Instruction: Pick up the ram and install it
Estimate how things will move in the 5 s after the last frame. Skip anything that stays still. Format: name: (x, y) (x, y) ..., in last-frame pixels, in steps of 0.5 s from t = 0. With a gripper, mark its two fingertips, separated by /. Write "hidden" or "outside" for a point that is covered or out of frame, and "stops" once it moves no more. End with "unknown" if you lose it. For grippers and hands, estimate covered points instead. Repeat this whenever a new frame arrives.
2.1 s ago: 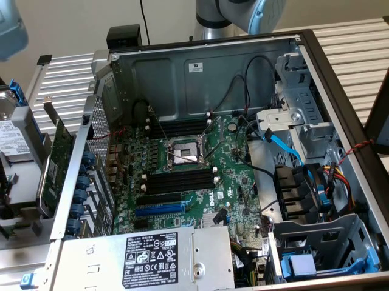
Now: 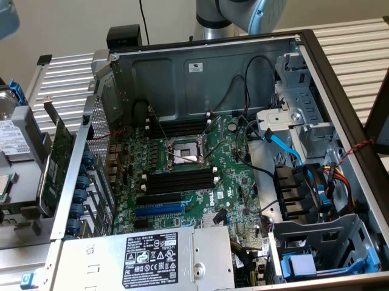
green RAM stick: (0, 216) (0, 208) (0, 201) (0, 194) (0, 186) (0, 176) (0, 164) (0, 150) (1, 137) (4, 131) (7, 126)

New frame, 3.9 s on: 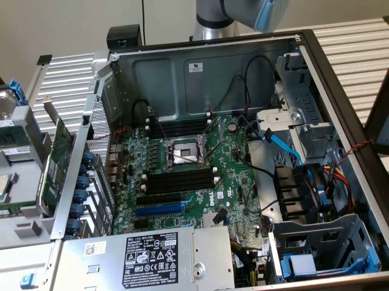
green RAM stick: (0, 138) (3, 133) (7, 127) (10, 121) (13, 116) (28, 115) (42, 114) (55, 112) (69, 111) (82, 109) (96, 105)
black robot gripper: outside outside outside outside (25, 118)/(27, 115) (40, 118)/(42, 114) (55, 117)/(57, 113) (68, 114)/(69, 111) (81, 112)/(82, 109) (95, 110)/(96, 107) (110, 107)/(111, 103)

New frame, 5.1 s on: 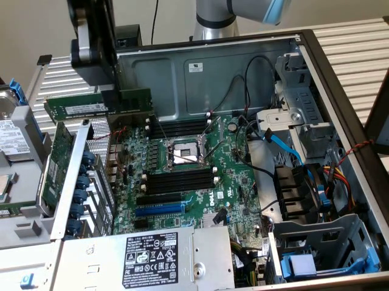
green RAM stick: (99, 105) (116, 100) (132, 94) (147, 89) (151, 84) (156, 78) (160, 73) (164, 67) (165, 71) (166, 74) (168, 78)
black robot gripper: (112, 106)/(114, 102) (129, 101)/(129, 97) (144, 95)/(145, 91) (159, 89)/(160, 85) (163, 83)/(164, 79) (167, 78)/(167, 74) (171, 72)/(171, 69) (175, 67)/(175, 63) (176, 71)/(176, 67) (177, 75)/(177, 71) (178, 79)/(178, 75)

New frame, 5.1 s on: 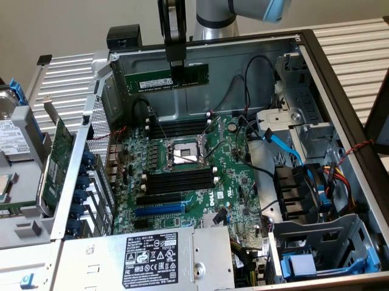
green RAM stick: (168, 79) (169, 82) (169, 85) (170, 89) (172, 93) (174, 98) (175, 102) (177, 107) (177, 111) (178, 115) (178, 119)
black robot gripper: (178, 79)/(178, 76) (179, 83)/(179, 79) (180, 86)/(180, 82) (181, 89)/(181, 85) (182, 94)/(182, 90) (184, 99)/(184, 95) (186, 103)/(186, 100) (188, 108)/(188, 105) (188, 112)/(188, 109) (188, 116)/(188, 113) (188, 121)/(188, 117)

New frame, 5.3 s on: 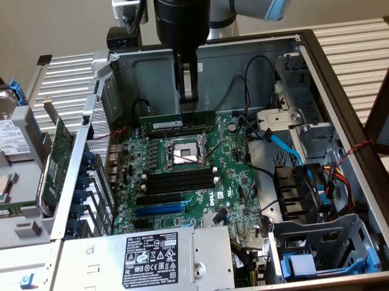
green RAM stick: (178, 122) (178, 124) (179, 127) (179, 130) (179, 133) (179, 135) (179, 138) (179, 140) (180, 142) (180, 144) (180, 146)
black robot gripper: (188, 123)/(188, 119) (189, 126)/(189, 122) (189, 129)/(189, 125) (189, 131)/(189, 128) (189, 134)/(189, 131) (189, 137)/(189, 134) (190, 140)/(190, 136) (190, 142)/(190, 138) (190, 144)/(190, 140) (190, 146)/(190, 142) (190, 148)/(190, 144)

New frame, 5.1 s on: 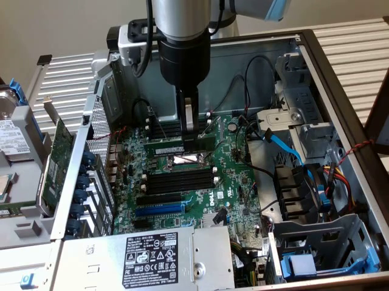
green RAM stick: (180, 147) (180, 149) (180, 152) (179, 154) (179, 157) (179, 160) (179, 163) (179, 164) (179, 165) stops
black robot gripper: (190, 149)/(190, 145) (189, 151)/(189, 147) (189, 154)/(189, 150) (189, 156)/(189, 153) (189, 159)/(189, 155) (189, 162)/(189, 158) (189, 165)/(189, 161) (189, 166)/(189, 163) (189, 167)/(189, 164) stops

